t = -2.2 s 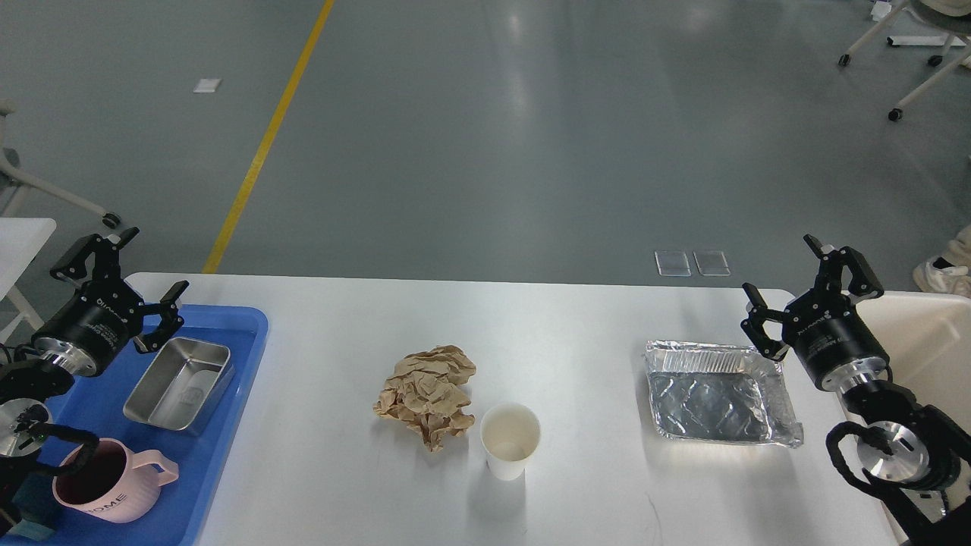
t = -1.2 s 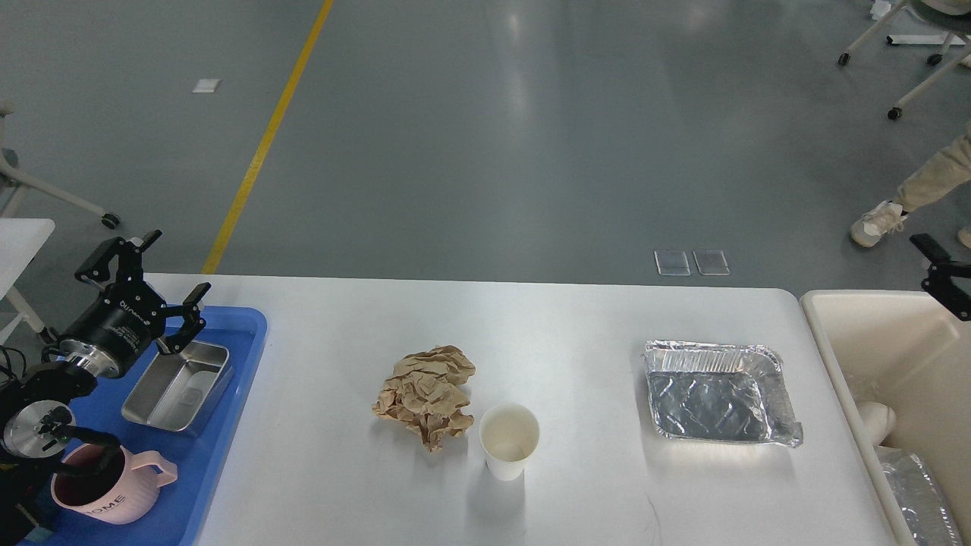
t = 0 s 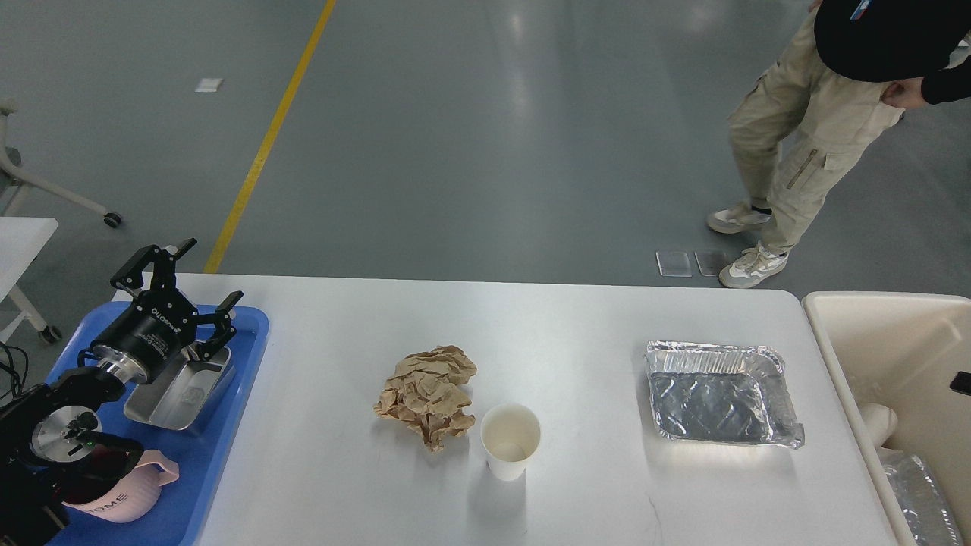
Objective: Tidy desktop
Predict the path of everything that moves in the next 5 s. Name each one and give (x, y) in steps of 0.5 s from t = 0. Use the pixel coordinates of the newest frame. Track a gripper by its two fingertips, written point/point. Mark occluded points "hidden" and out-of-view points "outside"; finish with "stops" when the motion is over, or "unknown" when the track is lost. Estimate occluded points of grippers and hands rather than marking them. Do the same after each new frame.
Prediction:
aluminum foil tray: (721, 393) (721, 393) (721, 393) (721, 393) (721, 393) (720, 393) (713, 393) (705, 393) (692, 386) (678, 397) (674, 396)
robot's left gripper: (199, 242)/(239, 290) (207, 243)/(247, 291) (208, 245)/(250, 293) (182, 260)/(226, 307) (135, 264)/(192, 308) (131, 264)/(190, 308) (118, 274)/(180, 316) (116, 278)/(179, 320) stops
robot's right gripper: (958, 381)/outside (934, 361)/outside (864, 375)/(902, 417) (791, 393)/(829, 415) (762, 379)/(801, 399) (774, 388)/(814, 410) (741, 394)/(780, 415) (713, 410)/(751, 429) (695, 418)/(720, 429) (709, 442)/(709, 442) (717, 433)/(717, 433)

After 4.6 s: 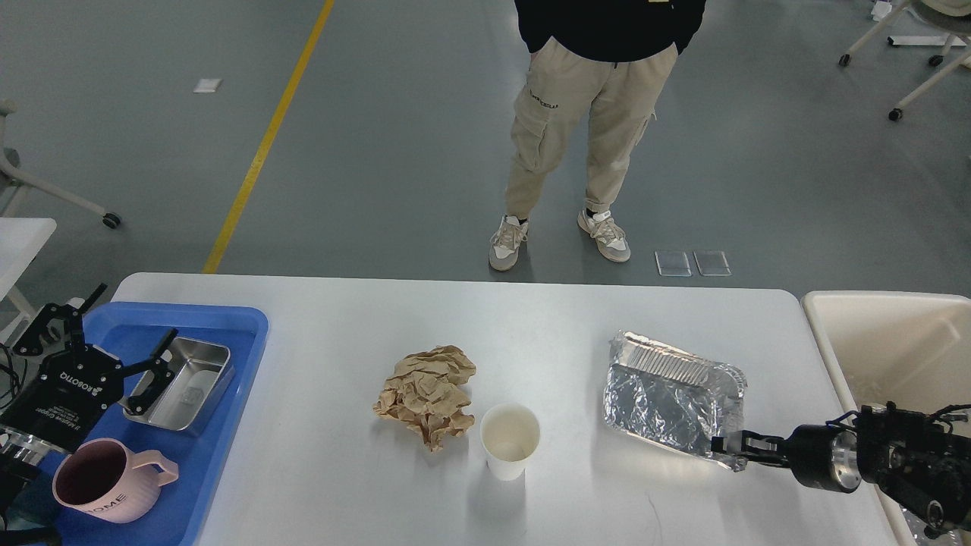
aluminum foil tray: (675, 399) (676, 392) (749, 296) (712, 266) (658, 273) (626, 279) (611, 282) (611, 278) (602, 264) (599, 254) (608, 251)
robot's left gripper: (113, 285)/(176, 326) (113, 284)/(176, 325) (117, 280)/(180, 321) (118, 277)/(180, 319) (124, 268)/(185, 311) (171, 293)/(210, 343) (132, 285)/(175, 334) (49, 257)/(73, 317) outside (38, 263)/outside (132, 311)/(85, 334)
robot's right gripper: (710, 443)/(710, 443) (727, 429)/(727, 429) (794, 335)/(794, 335) (774, 286)/(774, 286) (725, 290)/(725, 290) (686, 296)/(686, 296) (675, 297)/(675, 297) (674, 294)/(674, 294) (662, 281)/(662, 281) (658, 269)/(658, 269) (672, 269)/(672, 269)

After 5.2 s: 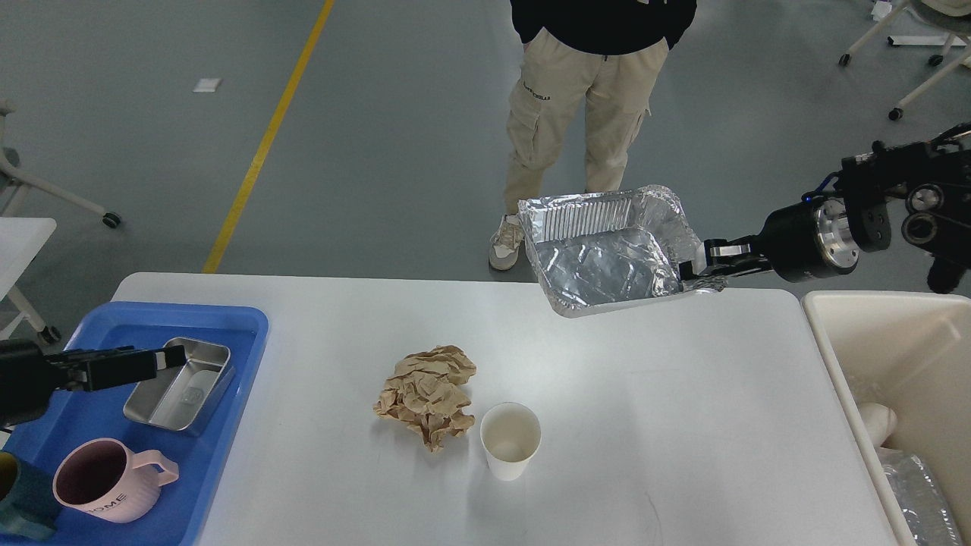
aluminum foil tray: (611, 250) (612, 251) (612, 250) (613, 250) (614, 248) (617, 249) (623, 242) (628, 241) (638, 247) (647, 255) (649, 261)
white paper cup: (510, 440) (510, 440) (510, 440) (510, 440) (521, 437) (516, 434) (511, 434) (515, 439) (486, 435) (434, 377) (400, 238)
robot's left gripper: (199, 351)/(152, 348) (349, 325)/(307, 307) (449, 400)/(416, 360) (499, 423)/(468, 379) (483, 428)/(454, 389) (518, 399)/(483, 365) (531, 437)/(500, 399) (523, 429)/(513, 415) (483, 431)/(483, 430) (442, 376)/(441, 375) (384, 212)/(382, 211)
robot's right gripper: (675, 272)/(675, 272) (674, 271)/(674, 271) (675, 273)/(675, 273) (673, 270)/(673, 270) (672, 267)/(672, 267) (675, 273)/(675, 273) (679, 266)/(679, 266) (685, 265)/(685, 265) (694, 270)/(694, 270) (704, 286)/(704, 286) (702, 290)/(702, 290)

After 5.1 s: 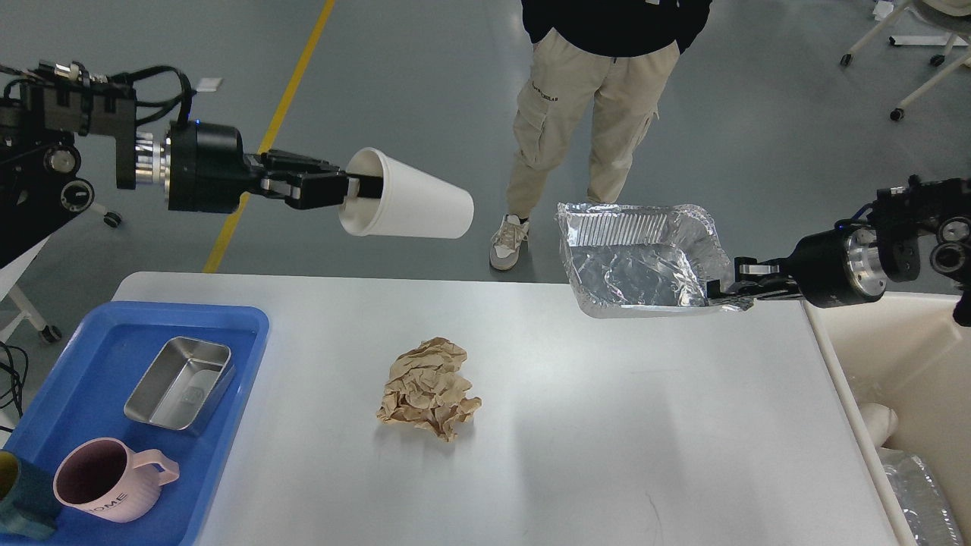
aluminum foil tray: (648, 261) (634, 255) (627, 252) (630, 253) (633, 255) (633, 257) (633, 260) (631, 265) (629, 265) (627, 262) (627, 254)
white paper cup: (404, 197) (545, 147) (645, 216) (648, 240) (649, 258) (648, 259) (650, 261) (648, 266) (645, 266) (643, 262) (643, 255)
robot's left gripper: (397, 157)/(395, 155) (532, 124)/(528, 122) (640, 194)/(634, 189) (657, 190)/(603, 161) (561, 159)/(506, 154) (362, 267)/(320, 274) (217, 293)/(186, 330) (156, 315)/(134, 368) (167, 313)/(140, 364) (270, 308)/(220, 319) (414, 362)/(370, 340)
robot's right gripper: (701, 288)/(701, 288) (689, 283)/(689, 283) (681, 280)/(681, 280) (686, 279)/(686, 279) (688, 282)/(688, 282) (686, 284)/(686, 284) (688, 288)/(688, 288) (687, 293)/(687, 293) (685, 293)/(685, 293) (682, 290)/(682, 290) (681, 284)/(681, 284)

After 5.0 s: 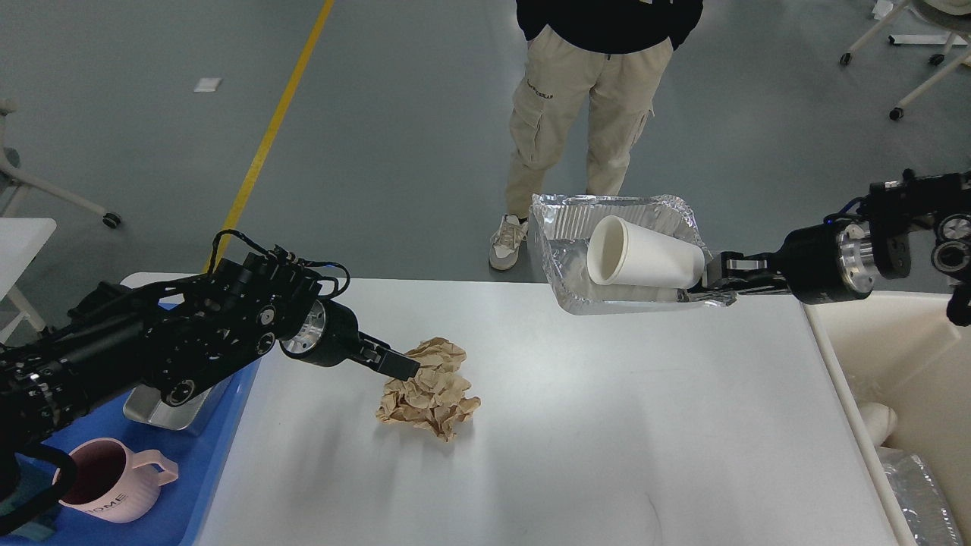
aluminum foil tray: (627, 253) (636, 246) (643, 250) (643, 261) (643, 276) (642, 276) (639, 272) (640, 269) (640, 263) (653, 259) (660, 255)
white paper cup: (643, 255) (651, 247) (658, 252) (658, 262) (660, 277) (657, 278) (653, 272) (655, 271) (657, 266) (670, 264) (675, 261)
crumpled brown paper: (428, 390) (428, 390) (424, 390) (394, 372) (341, 228) (391, 108) (560, 161) (630, 191) (619, 198) (629, 194) (639, 189)
robot's left gripper: (415, 363)/(371, 341) (420, 382)/(403, 369) (390, 393)/(386, 389) (388, 381)/(384, 378) (307, 268)/(302, 265) (366, 119)/(360, 118) (532, 174)/(525, 170) (607, 204)/(568, 183) (604, 208)/(554, 189) (635, 170)/(581, 157) (648, 126)/(592, 123)
robot's right gripper: (681, 283)/(681, 283) (689, 276)/(689, 276) (697, 283)/(697, 283) (698, 290)/(698, 290) (698, 306)/(698, 306) (696, 305)/(696, 305) (690, 298)/(690, 298) (692, 294)/(692, 294) (694, 290)/(694, 290) (710, 289)/(710, 289) (717, 284)/(717, 284)

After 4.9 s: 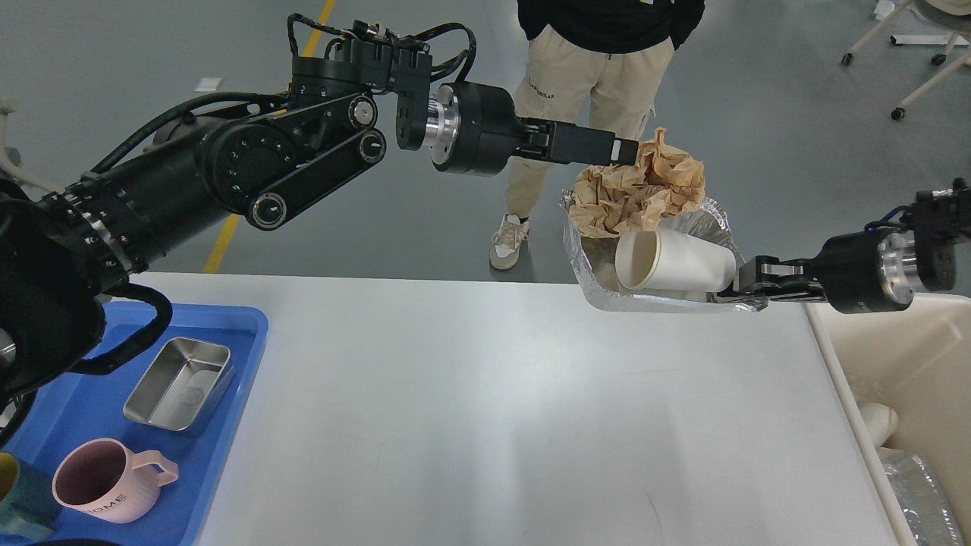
aluminum foil tray: (658, 255) (669, 255) (671, 266) (678, 274) (730, 266) (860, 288) (955, 343) (909, 392) (915, 480) (919, 499) (919, 499)
white paper cup: (674, 261) (682, 262) (687, 276) (695, 284) (747, 271) (878, 294) (966, 352) (928, 401) (914, 497) (913, 517) (913, 517)
crumpled brown paper: (637, 190) (647, 188) (652, 202) (660, 209) (728, 192) (871, 221) hidden hidden (869, 402) stops
robot's left gripper: (645, 142)/(590, 136) (492, 71)/(450, 94) (226, 73)/(255, 129) (22, 174)/(109, 209) (65, 228)/(139, 263) (80, 228)/(152, 264) (82, 232)/(153, 268) (90, 232)/(160, 269) (98, 234)/(167, 272) (98, 233)/(166, 271) (76, 220)/(145, 260)
robot's right gripper: (712, 285)/(712, 285) (720, 286)/(720, 286) (723, 298)/(723, 298) (729, 311)/(729, 311) (774, 301)/(774, 301) (901, 344)/(901, 344) outside outside outside outside (801, 261)/(808, 316)

